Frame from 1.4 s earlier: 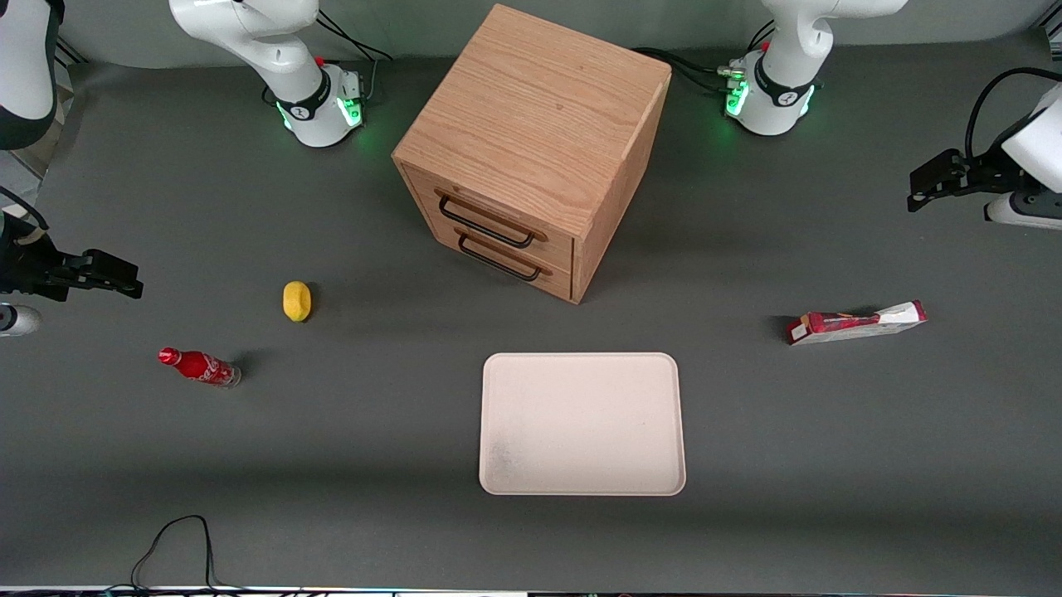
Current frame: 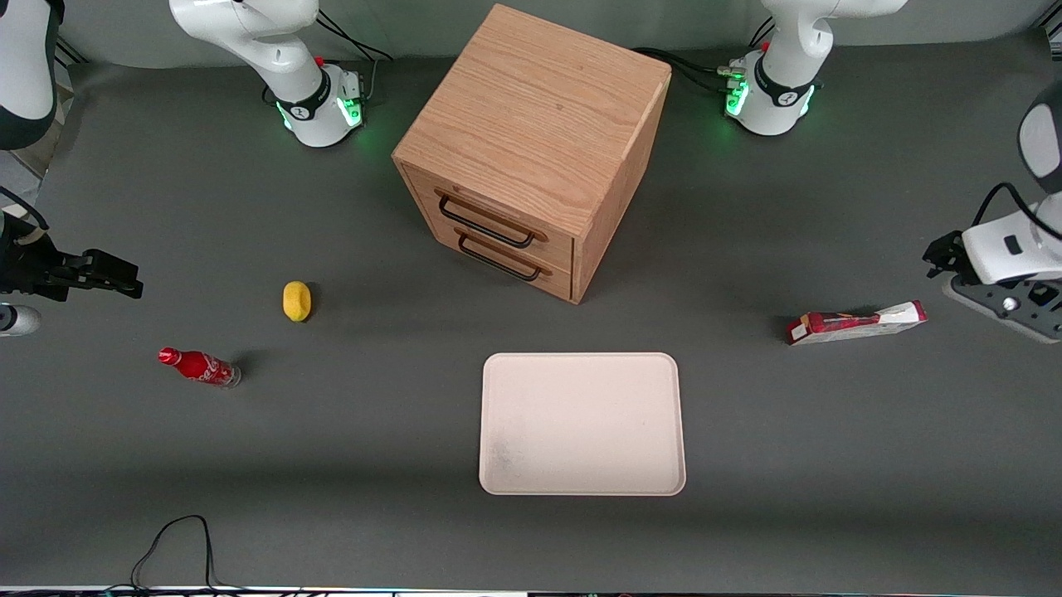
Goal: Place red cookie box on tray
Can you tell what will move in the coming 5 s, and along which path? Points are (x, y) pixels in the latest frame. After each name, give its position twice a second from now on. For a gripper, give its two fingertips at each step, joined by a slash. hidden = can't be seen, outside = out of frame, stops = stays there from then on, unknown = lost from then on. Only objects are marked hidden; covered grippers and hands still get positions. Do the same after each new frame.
red cookie box: (856, 323) (856, 323) (856, 323) (857, 325) (858, 327) (849, 325) (833, 318) (791, 333) (685, 400) (666, 418) (668, 419)
gripper: (933, 275)/(995, 306) (912, 287)/(946, 333) (863, 297)/(886, 339) (858, 304)/(877, 339) (861, 323)/(862, 326) (887, 319)/(888, 321) (891, 308)/(892, 309) (790, 324)/(792, 324) (683, 399)/(685, 399) (668, 416)/(669, 416) (669, 418)/(673, 418)

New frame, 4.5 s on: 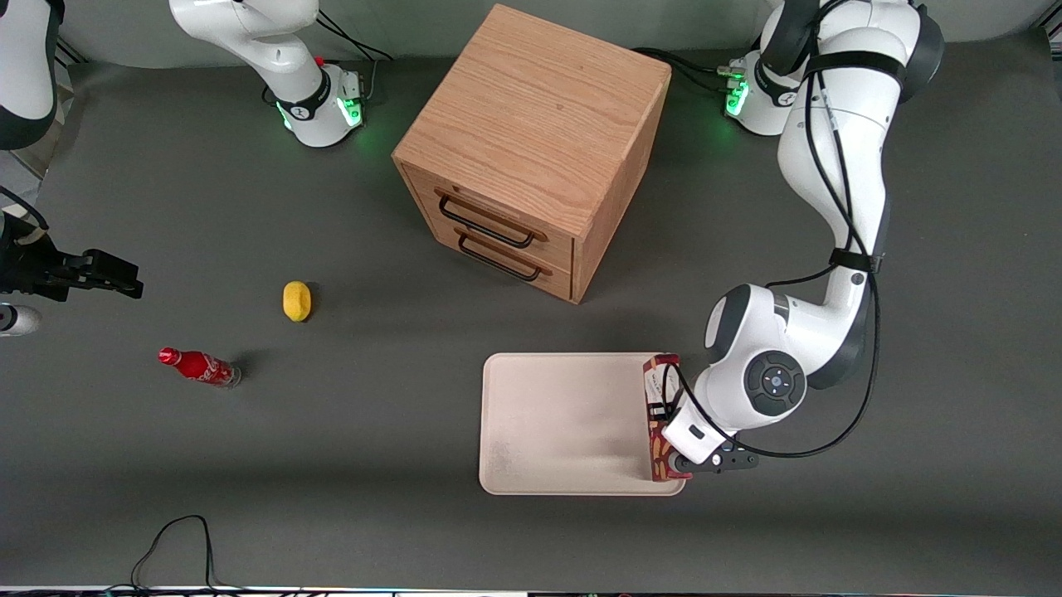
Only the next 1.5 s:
gripper: (668, 416)/(669, 416) (669, 418)/(672, 418) (668, 420)/(703, 421) (755, 368)/(815, 365)

